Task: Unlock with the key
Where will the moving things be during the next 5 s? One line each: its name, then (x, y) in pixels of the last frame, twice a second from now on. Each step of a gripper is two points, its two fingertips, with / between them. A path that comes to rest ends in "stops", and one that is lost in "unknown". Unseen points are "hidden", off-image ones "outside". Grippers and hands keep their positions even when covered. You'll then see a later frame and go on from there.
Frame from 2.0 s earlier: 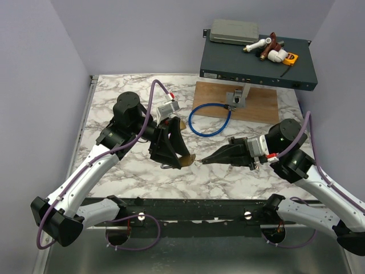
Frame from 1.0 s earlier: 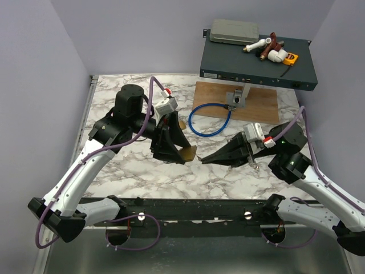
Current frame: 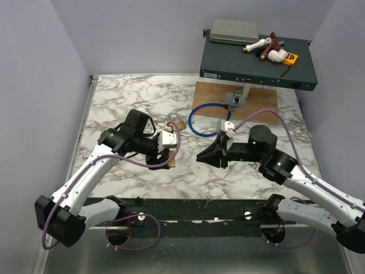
large brass padlock: (167, 159) hidden hidden (169, 172) stops
small silver key with ring: (208, 203) (207, 204) hidden hidden hidden hidden (196, 189) (185, 179) (181, 175) stops
robot's left gripper: (170, 153)/(170, 167) (166, 160)/(166, 173) (172, 161)/(171, 173) (174, 157)/(172, 178) (165, 154)/(165, 176) (159, 155)/(160, 177) (161, 157)/(163, 178) (175, 165)/(173, 186) (179, 170)/(178, 183) (178, 175)/(178, 176) (177, 176)/(176, 176)
robot's right gripper: (197, 159)/(197, 156) (203, 188)/(209, 184) (203, 199)/(209, 195) (203, 206)/(212, 203) (204, 202)/(212, 200) (199, 201)/(199, 201) (201, 187)/(201, 187) (189, 173)/(189, 173) (185, 171)/(185, 171) (183, 170)/(183, 170) (192, 160)/(201, 155)

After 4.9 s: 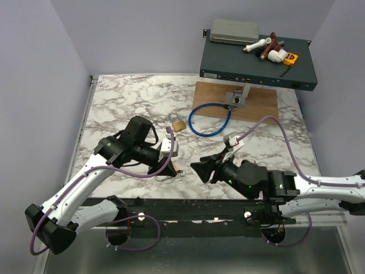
small silver key with ring: (180, 172) (179, 173) hidden hidden (182, 172) (194, 172) (204, 169) (217, 167) (224, 165) (229, 164) (229, 164)
robot's left gripper: (177, 175)/(177, 175) (175, 177)/(175, 178) (175, 177)/(175, 178) (176, 178)/(175, 178) (178, 166)/(174, 187) (164, 163)/(171, 180) (168, 164)/(176, 179) (172, 167)/(178, 178) (183, 173)/(188, 183) (169, 157)/(171, 165) (163, 163)/(164, 169)
robot's right gripper: (191, 163)/(200, 158) (175, 166)/(181, 158) (176, 176)/(178, 169) (176, 174)/(177, 172) (182, 170)/(182, 170) (195, 170)/(195, 170) (207, 166)/(207, 166) (218, 164)/(218, 164) (227, 161)/(227, 161) stops

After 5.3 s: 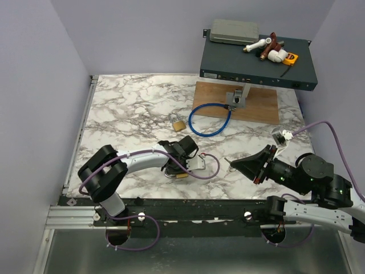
large brass padlock: (176, 172) (187, 174) stops
small silver key with ring: (230, 164) (233, 163) (234, 161) (235, 160) (232, 160) (227, 158) (226, 157) (229, 156) (231, 157) stops
robot's left gripper: (173, 167)/(173, 172) (181, 165)/(183, 178) (178, 146)/(185, 165) (178, 153)/(192, 165) (183, 150)/(197, 163) (182, 160)/(195, 173) (187, 165)/(197, 180) (193, 165)/(202, 178) (191, 161)/(198, 179) (186, 163)/(192, 181) (190, 167)/(194, 179)
robot's right gripper: (231, 161)/(231, 161) (233, 161)/(233, 161) (236, 158)/(236, 158) (236, 158)/(236, 158) (233, 157)/(233, 157) (228, 155)/(228, 155) (225, 155)/(225, 155) (229, 152)/(229, 152) (231, 153)/(231, 153) stops

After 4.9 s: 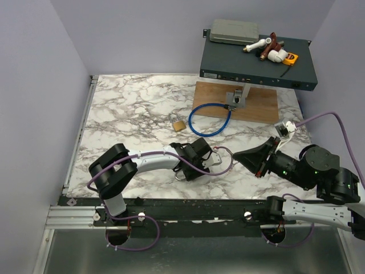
large brass padlock: (188, 173) (194, 175) hidden (176, 159) (173, 161) (173, 156) (175, 139) (172, 138) (171, 139) stops
small silver key with ring: (233, 157) (236, 157) (233, 152) (225, 155) (213, 160) (204, 162) (197, 160) (190, 152) (186, 149) (184, 149) (182, 148)
robot's left gripper: (190, 167)/(193, 178) (197, 171)/(201, 182) (186, 150)/(188, 163) (176, 154)/(174, 171) (175, 154)/(175, 171) (176, 155)/(176, 170) (177, 133)/(177, 146) (174, 132)/(174, 145) stops
robot's right gripper: (233, 153)/(233, 153) (236, 153)/(236, 153) (233, 149)/(233, 149) (227, 150)/(227, 150) (213, 158)/(213, 158) (206, 161)/(206, 161) (197, 158)/(197, 158) (189, 149)/(189, 149) (186, 147)/(186, 147) (184, 147)/(184, 147) (182, 146)/(182, 146)

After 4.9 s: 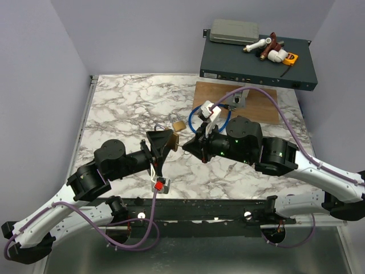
large brass padlock: (169, 139) (168, 139) (168, 138) (166, 138) (165, 138) (163, 138) (163, 137) (165, 137) (166, 135) (172, 142) (170, 153)
small silver key with ring: (182, 148) (182, 148) (182, 147) (180, 146) (177, 146) (175, 146) hidden hidden hidden hidden hidden
robot's left gripper: (172, 133)/(172, 146) (171, 133)/(171, 145) (171, 133)/(170, 145) (170, 133)/(169, 145) (169, 133)/(168, 145) (168, 134)/(166, 145) (167, 134)/(165, 146) (169, 133)/(168, 145) (170, 130)/(169, 143) (170, 127)/(171, 151) (171, 133)/(173, 163)
robot's right gripper: (183, 146)/(183, 146) (182, 146)/(182, 146) (183, 144)/(183, 144) (182, 144)/(182, 144) (179, 144)/(179, 144) (174, 144)/(174, 144) (169, 143)/(171, 142) (174, 141)/(185, 132) (166, 139)/(172, 134) (174, 140)/(176, 139) (176, 157)/(177, 154)

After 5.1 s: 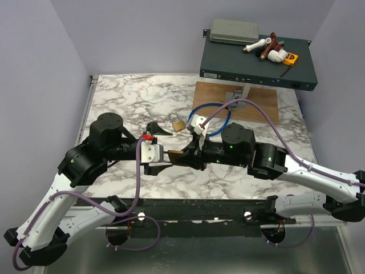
large brass padlock: (169, 155) (168, 157) (167, 158) (167, 161) (168, 162) (168, 162) (168, 163) (168, 161) stops
robot's left gripper: (173, 136)/(173, 164) (174, 154)/(173, 164) (175, 159)/(174, 166) stops
robot's right gripper: (175, 158)/(176, 155) (176, 161)/(176, 158) (171, 162)/(172, 159) (174, 164)/(176, 152) (190, 159)/(191, 152) (187, 166)/(188, 158) (184, 162)/(184, 162) (185, 163)/(186, 158) (186, 161)/(186, 159) (186, 162)/(188, 156) (185, 159)/(185, 158)

